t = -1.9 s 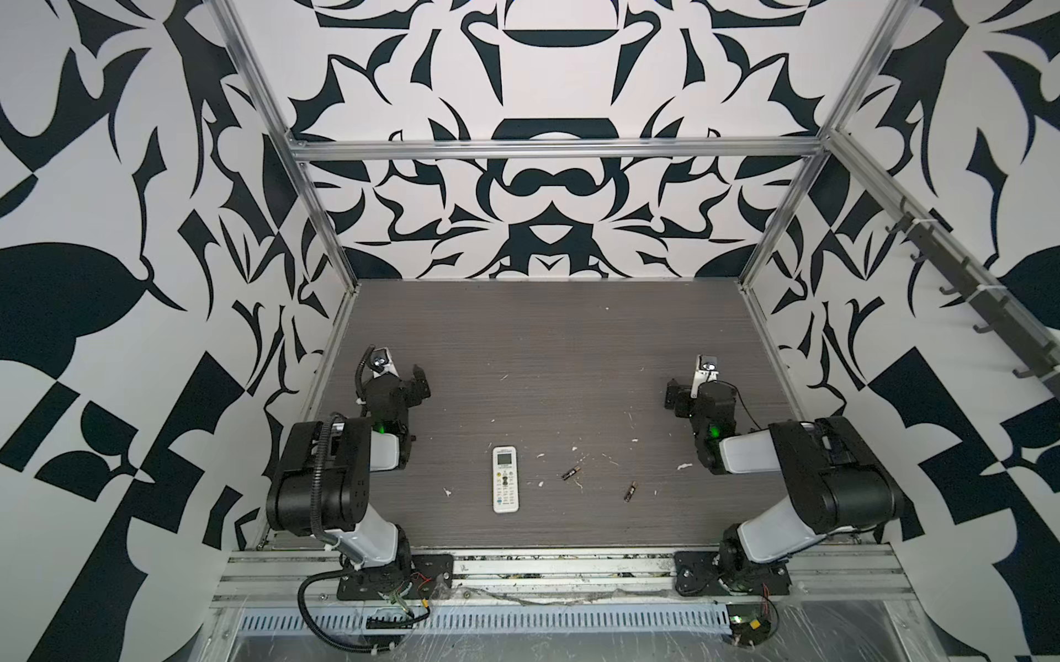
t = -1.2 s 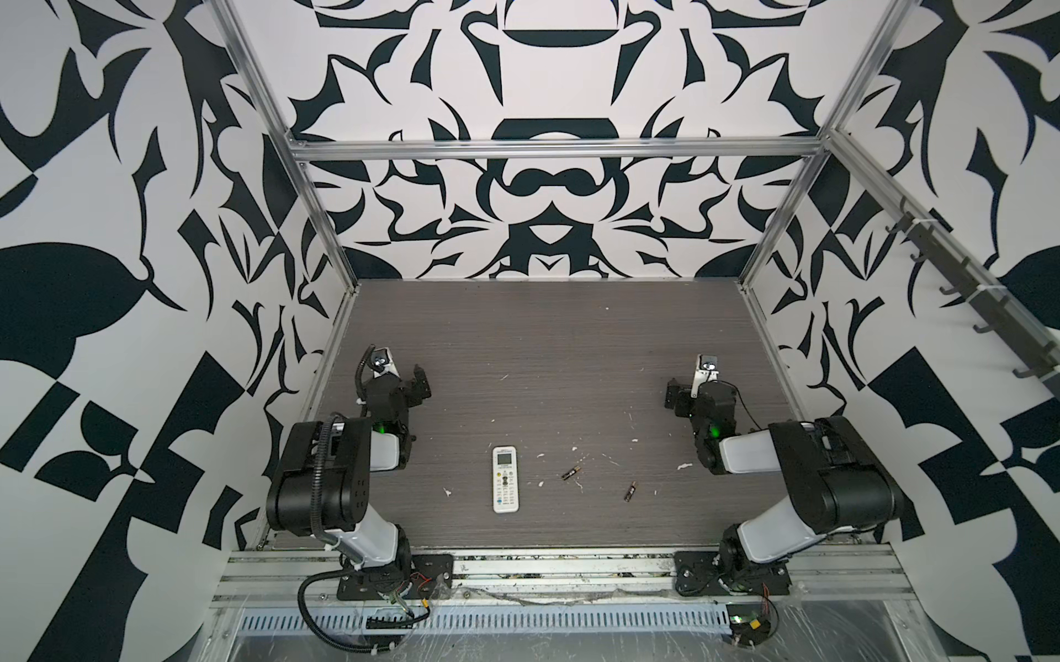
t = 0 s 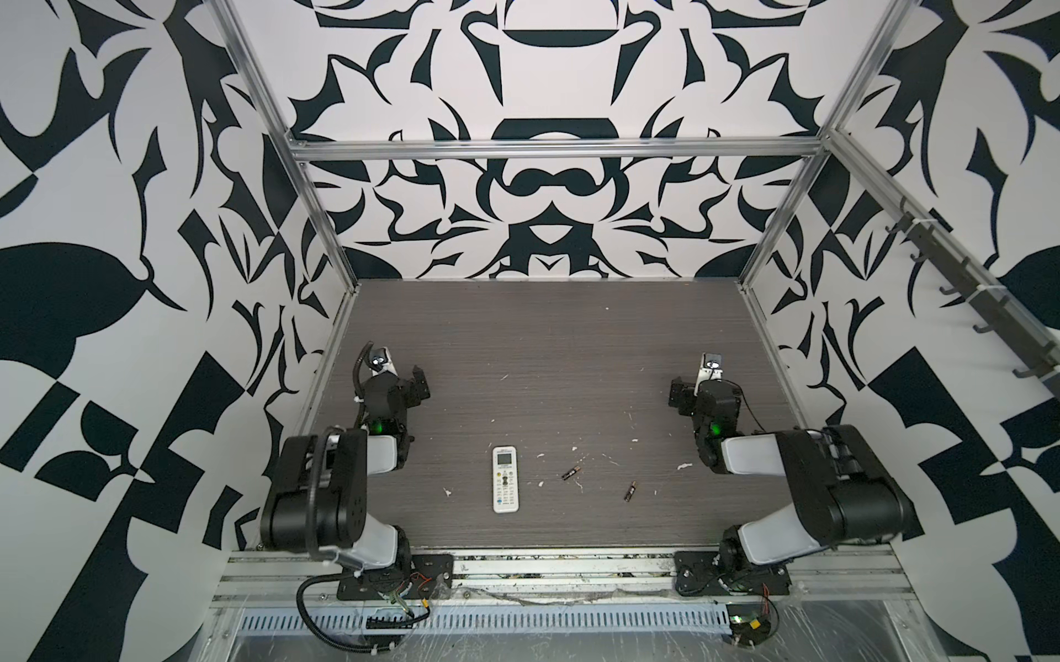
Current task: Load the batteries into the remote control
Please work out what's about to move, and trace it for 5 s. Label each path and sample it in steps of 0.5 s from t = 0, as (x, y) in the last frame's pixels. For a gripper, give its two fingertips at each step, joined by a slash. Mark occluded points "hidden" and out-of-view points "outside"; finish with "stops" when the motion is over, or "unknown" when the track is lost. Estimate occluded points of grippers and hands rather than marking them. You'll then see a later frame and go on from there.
white remote control: (505, 478) (505, 478) (505, 478) (505, 478) (505, 478) (506, 478) (509, 458) (521, 418) (540, 407) (546, 404) (553, 402)
robot's left gripper: (373, 378)/(414, 367) (401, 358)/(440, 340) (465, 441)/(509, 429) (477, 465)/(522, 458) (479, 465)/(519, 459) (491, 464)/(518, 460) (497, 454)/(519, 451) (512, 391)/(529, 389) (545, 380)/(556, 385) (550, 375)/(558, 382) (526, 367)/(553, 372)
robot's right gripper: (680, 379)/(723, 384) (665, 359)/(710, 365) (602, 425)/(638, 415) (593, 440)/(625, 426) (590, 442)/(622, 428) (589, 442)/(621, 428) (583, 446)/(612, 430) (560, 430)/(569, 411) (539, 428)/(532, 406) (536, 430)/(532, 419) (540, 422)/(545, 409)

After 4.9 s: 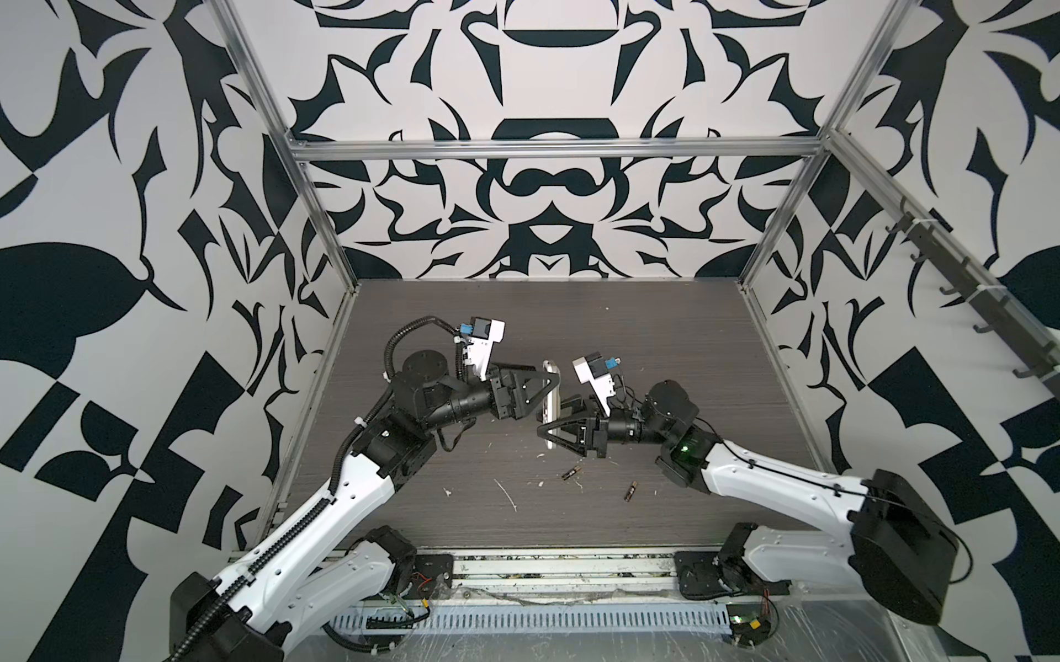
white remote control: (552, 404) (561, 393) (565, 387) (563, 384) (560, 383) (548, 391) (526, 406) (525, 420) (523, 430) stops
white battery cover: hidden (566, 404) (566, 402) (565, 399) (563, 398) (550, 407) (528, 425) (525, 439) (523, 450) stops
robot's left gripper: (535, 370)/(558, 378) (521, 362)/(551, 364) (536, 359)/(562, 360) (549, 360)/(571, 361) (563, 361)/(571, 361) (543, 363)/(550, 362) (536, 398)/(540, 397) (537, 415)/(540, 413) stops
robot's right gripper: (539, 429)/(538, 416) (552, 407)/(568, 397) (551, 402)/(568, 392) (548, 396)/(564, 387) (546, 397)/(563, 388) (542, 419)/(567, 391) (544, 446)/(556, 404) (529, 441)/(533, 395) (526, 455)/(526, 409) (524, 460)/(523, 413) (522, 462)/(520, 415)

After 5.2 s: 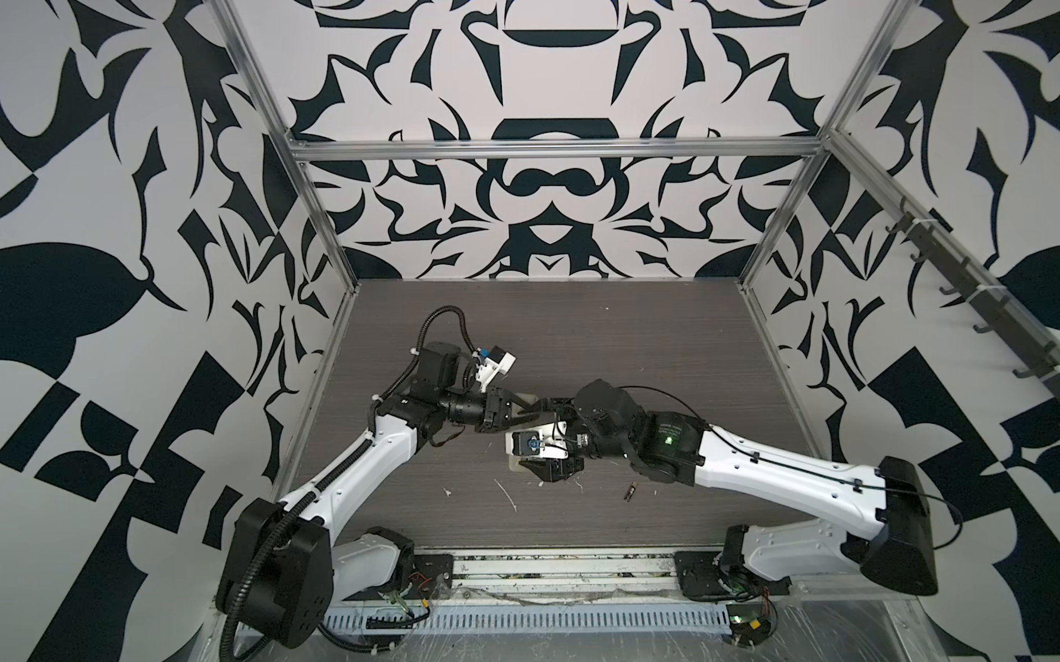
robot's right gripper: (521, 461)/(520, 414) (520, 458)/(519, 412) (521, 453)/(523, 407) (519, 448)/(525, 402) (517, 442)/(526, 398) (517, 442)/(528, 399) (517, 441)/(529, 399) (520, 432)/(535, 389) (520, 454)/(528, 408) stops

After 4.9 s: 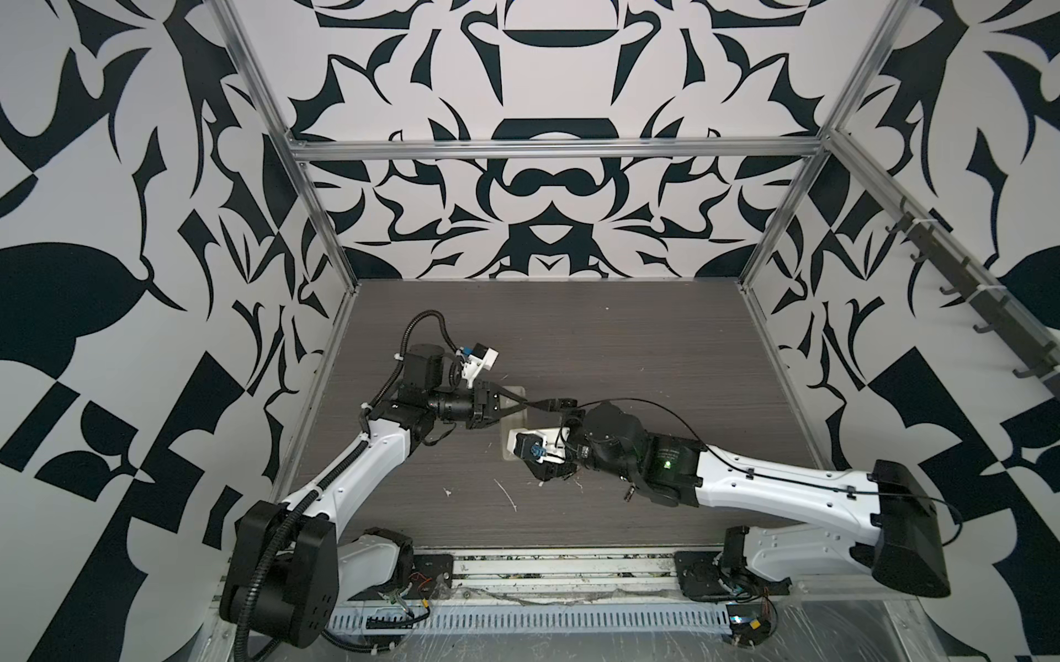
robot's left gripper: (524, 409)/(527, 406) (523, 409)/(526, 406) (521, 405)/(524, 402) (521, 405)/(524, 402) (522, 404)/(525, 401) (522, 405)/(525, 401) (522, 405)/(524, 401) (521, 405)/(524, 401) (520, 404)/(523, 401) (518, 401)/(520, 397) (505, 397)/(510, 394)
robot's right gripper: (517, 448)/(524, 403) (515, 447)/(521, 403) (515, 442)/(520, 400) (515, 442)/(520, 400) (515, 441)/(521, 399) (515, 441)/(521, 400) (516, 441)/(522, 399) (516, 438)/(523, 397) (516, 440)/(523, 394) (516, 441)/(524, 394) (516, 422)/(536, 378)

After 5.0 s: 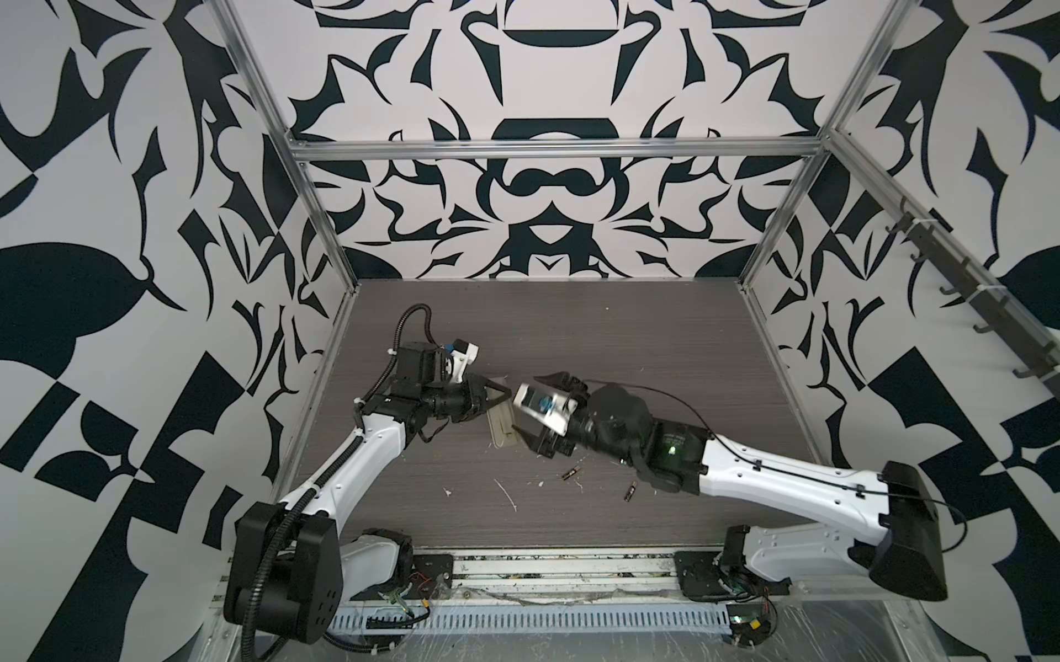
white remote control: (500, 412) (487, 409) (484, 409) (482, 410) (481, 412) (480, 412) stops
robot's left gripper: (505, 397)/(510, 394) (489, 394)/(496, 391) (488, 395)/(496, 392) (488, 396)/(496, 394) (487, 397)/(496, 395) (488, 397)/(496, 395) (487, 398)/(495, 396) (485, 400)/(494, 397) (484, 400)/(493, 397) (482, 399)/(490, 396) (468, 393)/(477, 390)
robot's right gripper: (516, 422)/(536, 378) (520, 403)/(544, 396) (496, 415)/(517, 408) (491, 428)/(509, 421) (487, 430)/(501, 425) (488, 430)/(498, 427) (488, 431)/(496, 428) (489, 432)/(495, 429) (489, 432)/(494, 430) (489, 432)/(495, 430) (516, 436)/(522, 433)

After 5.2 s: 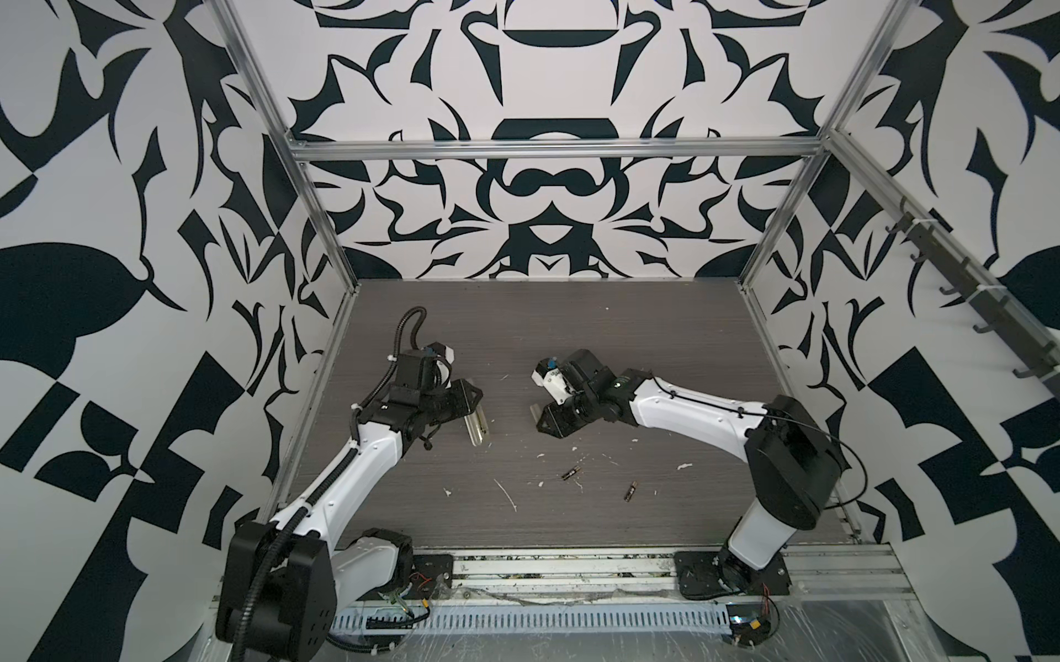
white remote control: (472, 414) (489, 427) (492, 427) (496, 432) (499, 436) (499, 437) (498, 437) stops
white battery cover: (538, 415) hidden hidden hidden (566, 424) hidden hidden hidden hidden (566, 424) (566, 424)
robot's left gripper: (474, 397)/(482, 394) (490, 411)/(496, 408) (492, 410)/(498, 408) (499, 420)/(503, 418) (501, 419)/(505, 419) (501, 418)/(505, 418) (499, 420)/(504, 420) stops
robot's right gripper: (538, 429)/(545, 425) (564, 426)/(571, 420) (564, 433)/(584, 417) (578, 464)/(604, 455) (569, 470)/(587, 467) (558, 459)/(576, 455) (556, 460)/(592, 455) (561, 468)/(589, 468) (561, 469)/(577, 469) (558, 476)/(568, 474) (560, 477)/(566, 475)

